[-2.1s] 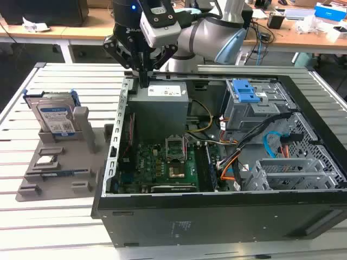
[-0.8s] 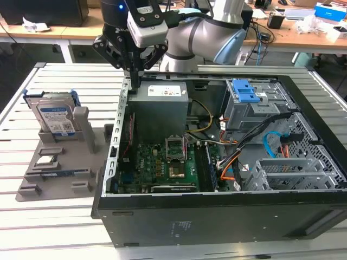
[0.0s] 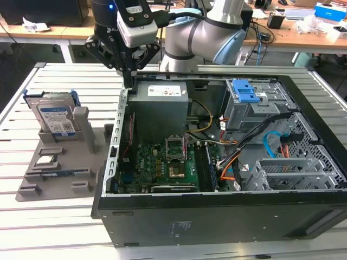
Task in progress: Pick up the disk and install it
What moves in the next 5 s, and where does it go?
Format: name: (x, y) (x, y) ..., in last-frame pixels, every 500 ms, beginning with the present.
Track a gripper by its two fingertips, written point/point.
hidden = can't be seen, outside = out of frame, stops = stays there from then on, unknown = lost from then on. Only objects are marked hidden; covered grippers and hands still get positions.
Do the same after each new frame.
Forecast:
black two-finger gripper: (127, 88)/(131, 87) (122, 88)/(127, 87) (119, 88)/(124, 87) (115, 88)/(120, 87) (109, 88)/(113, 87) (104, 88)/(108, 87) (98, 88)/(102, 87) (94, 88)/(99, 87) (90, 88)/(94, 87) (85, 88)/(89, 87) (80, 88)/(85, 87)

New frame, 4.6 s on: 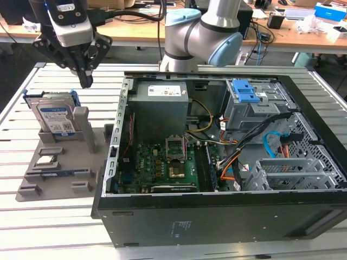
black two-finger gripper: (84, 88)/(89, 87) (79, 88)/(84, 87) (74, 88)/(79, 87) (69, 88)/(74, 87) (64, 88)/(68, 87) (59, 88)/(64, 87) (55, 88)/(59, 87) (49, 88)/(53, 87) (43, 88)/(48, 87) (37, 88)/(42, 87) (31, 88)/(36, 87)

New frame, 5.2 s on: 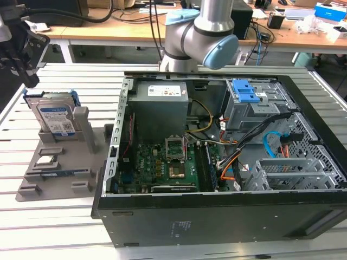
black two-finger gripper: (29, 88)/(34, 87) (25, 87)/(29, 87) (20, 87)/(24, 87) (15, 87)/(19, 87) (10, 87)/(14, 87) (5, 87)/(9, 87) (2, 87)/(6, 87) outside outside outside outside

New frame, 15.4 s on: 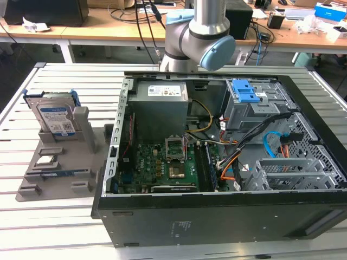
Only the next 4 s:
black two-finger gripper: outside outside outside outside outside outside outside (4, 88)/(6, 85) (11, 88)/(13, 85)

